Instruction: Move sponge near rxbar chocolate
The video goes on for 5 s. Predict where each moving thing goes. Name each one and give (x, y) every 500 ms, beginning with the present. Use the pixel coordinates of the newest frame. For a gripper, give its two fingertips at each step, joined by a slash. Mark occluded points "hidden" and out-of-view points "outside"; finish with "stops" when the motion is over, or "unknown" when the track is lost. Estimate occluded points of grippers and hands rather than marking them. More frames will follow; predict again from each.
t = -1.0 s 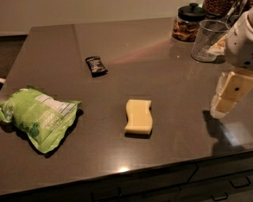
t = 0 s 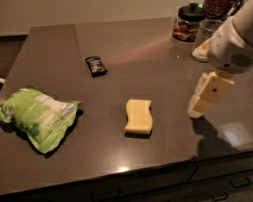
yellow sponge: (139, 117) (139, 117) (139, 117) (139, 117) (139, 117) (138, 116) (137, 112) (135, 102) (130, 84) (119, 74) (108, 67)
robot gripper: (193, 116)/(193, 54) (175, 122)/(173, 62) (156, 128)/(154, 70) (143, 133)/(140, 78) (143, 136)/(140, 84) (143, 136)/(140, 90) (142, 128)/(140, 97) (139, 114)/(137, 88) (133, 95)/(134, 71) (120, 85)/(123, 63) (110, 77)/(112, 56)

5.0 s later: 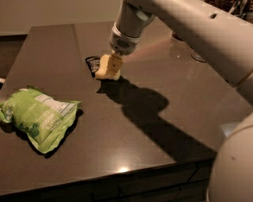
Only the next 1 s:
yellow sponge: (108, 67) (104, 67) (113, 72)
robot gripper: (110, 77)/(112, 56) (101, 75)/(105, 52) (99, 75)/(105, 47)

